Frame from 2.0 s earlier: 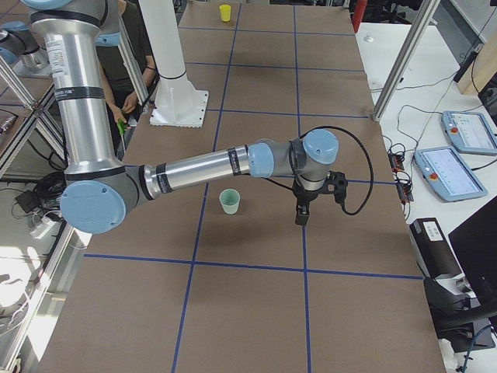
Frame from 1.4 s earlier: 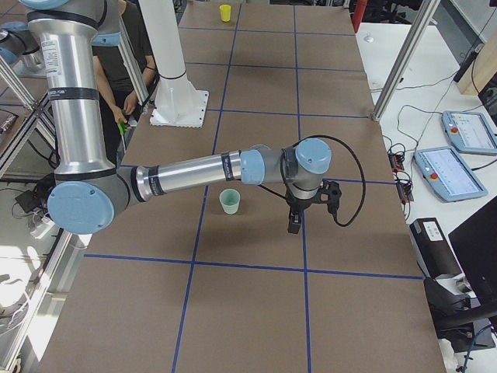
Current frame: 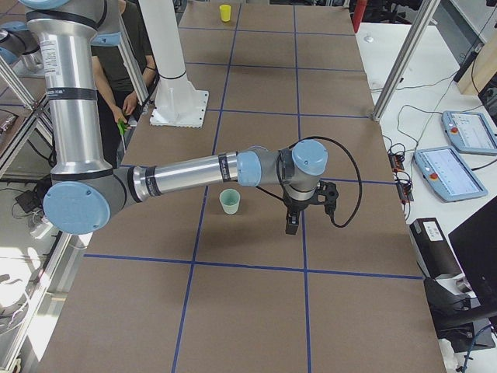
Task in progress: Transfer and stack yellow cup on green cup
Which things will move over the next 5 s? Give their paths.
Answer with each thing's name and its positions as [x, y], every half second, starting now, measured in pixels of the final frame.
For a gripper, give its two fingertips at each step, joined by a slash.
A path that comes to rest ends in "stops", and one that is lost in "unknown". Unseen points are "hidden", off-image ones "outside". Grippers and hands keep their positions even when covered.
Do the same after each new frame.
robot's left gripper: outside outside outside outside [263, 3]/[270, 11] [258, 12]/[268, 20] [243, 14]/[255, 20] [229, 15]/[241, 17] [221, 16]/[233, 16] [217, 17]/[229, 17] [216, 16]/[227, 16]
robot's right gripper: [291, 205]/[289, 230] [290, 206]/[288, 231] [288, 207]/[286, 232] [288, 206]/[286, 231] [289, 203]/[288, 228] [287, 201]/[287, 225] [284, 197]/[285, 220] [282, 194]/[284, 217] stops

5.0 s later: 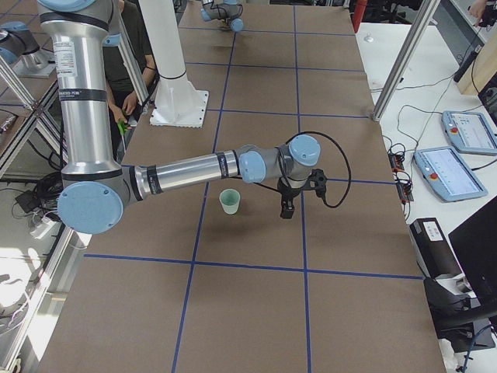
yellow cup: hidden hidden hidden hidden [268, 6] [288, 18] hidden hidden hidden hidden hidden
robot's left gripper: [216, 16]/[227, 16] [217, 15]/[226, 15] [216, 9]/[225, 9] [230, 2]/[238, 4] [258, 3]/[266, 7] [282, 17]/[288, 23] [308, 37]/[311, 43] [318, 57]/[318, 63] [303, 85]/[298, 90] [294, 92]/[285, 97] [289, 97]/[279, 102]
robot's right gripper: [281, 192]/[283, 214] [281, 190]/[283, 213] [281, 190]/[283, 212] [281, 190]/[283, 213] [282, 189]/[285, 212] [287, 185]/[291, 207] [301, 156]/[304, 177] [306, 131]/[308, 150] [303, 111]/[303, 129] [295, 102]/[293, 119] [291, 93]/[289, 111]

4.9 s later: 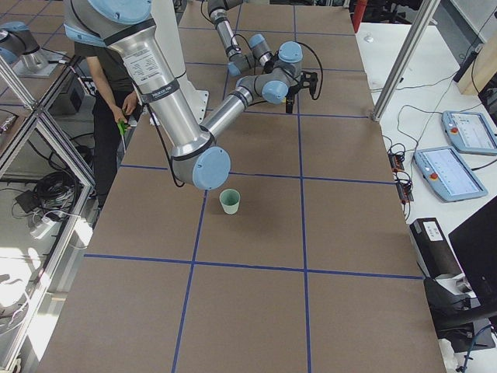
robot's right gripper: [292, 95]/[290, 112] [288, 89]/[287, 106] [281, 91]/[280, 106] [277, 94]/[276, 106] [276, 94]/[274, 106] [278, 91]/[275, 102] [280, 90]/[277, 100] [282, 90]/[279, 97] stops

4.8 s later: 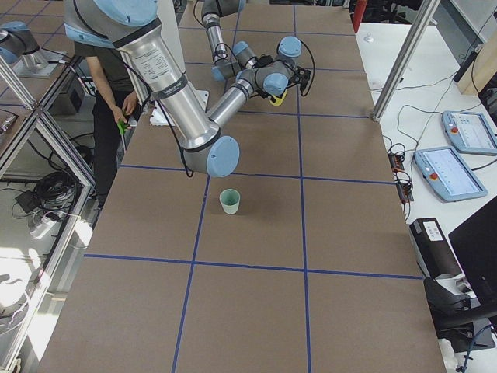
yellow cup: [278, 96] [279, 94] [281, 92] [289, 99] [300, 115] [289, 136] [266, 159] [243, 182] [237, 185] [234, 187] [233, 190]
robot's left gripper: [283, 97]/[273, 103] [283, 96]/[272, 103] [283, 94]/[270, 102] [283, 93]/[270, 100] [287, 89]/[275, 97] [313, 78]/[307, 87] [328, 68]/[325, 77] [329, 54]/[329, 63] [328, 49]/[328, 57] stops
robot's right gripper: [281, 93]/[279, 97] [280, 93]/[280, 95] [279, 95]/[279, 96] [284, 103]/[284, 104] [299, 116]/[299, 117] [291, 153]/[291, 154] [259, 177]/[259, 178] [241, 188]/[241, 189] [239, 187]/[239, 187] [237, 189]/[237, 190] [236, 192]/[236, 193]

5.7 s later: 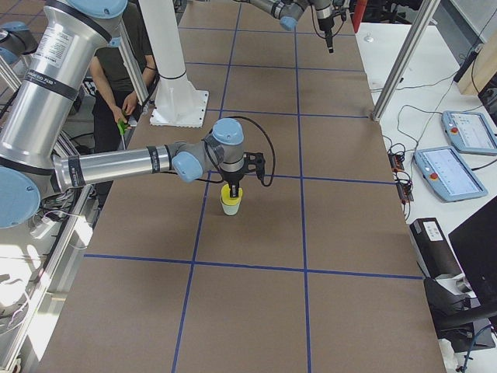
robot's left gripper: [328, 47]/[328, 55] [326, 46]/[327, 54] [323, 36]/[323, 44] [302, 22]/[299, 29] [284, 13]/[281, 20] [282, 9]/[279, 16] [282, 2]/[279, 8] [277, 2]/[274, 9] [276, 2]/[273, 8] stops
robot's right gripper: [235, 192]/[236, 195] [236, 182]/[237, 199] [270, 183]/[270, 205] [290, 182]/[290, 205] [296, 184]/[296, 206] [300, 184]/[298, 207] [296, 190]/[295, 214] [290, 199]/[290, 223] [290, 200]/[290, 224] [291, 199]/[291, 223] [291, 203]/[290, 227]

